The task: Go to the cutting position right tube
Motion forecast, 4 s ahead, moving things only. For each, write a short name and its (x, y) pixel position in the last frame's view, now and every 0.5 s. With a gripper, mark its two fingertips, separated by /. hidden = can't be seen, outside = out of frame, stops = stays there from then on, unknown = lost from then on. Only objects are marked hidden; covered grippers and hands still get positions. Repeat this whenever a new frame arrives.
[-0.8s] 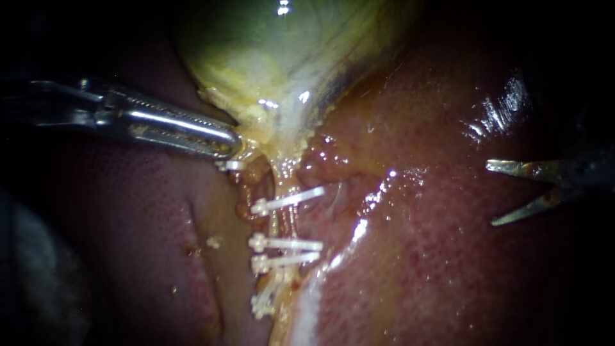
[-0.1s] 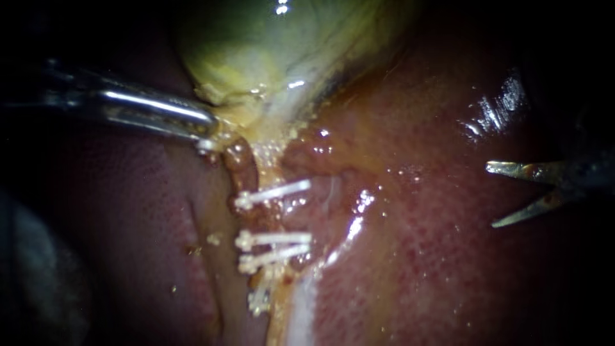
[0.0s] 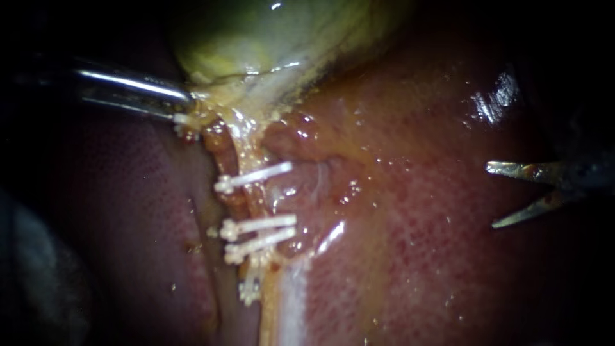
tube with three white clips: (259, 217) (255, 211) (254, 210) (254, 210) (254, 210) (252, 210) (248, 212) (245, 213) (241, 215)
right gripper: (486, 167)/(493, 226) (441, 169)/(443, 229) (343, 169)/(339, 227) (280, 168)/(269, 217) (263, 177)/(245, 218) (241, 188)/(224, 223) (207, 192)/(200, 228) (187, 193)/(186, 232) (167, 193)/(172, 236)

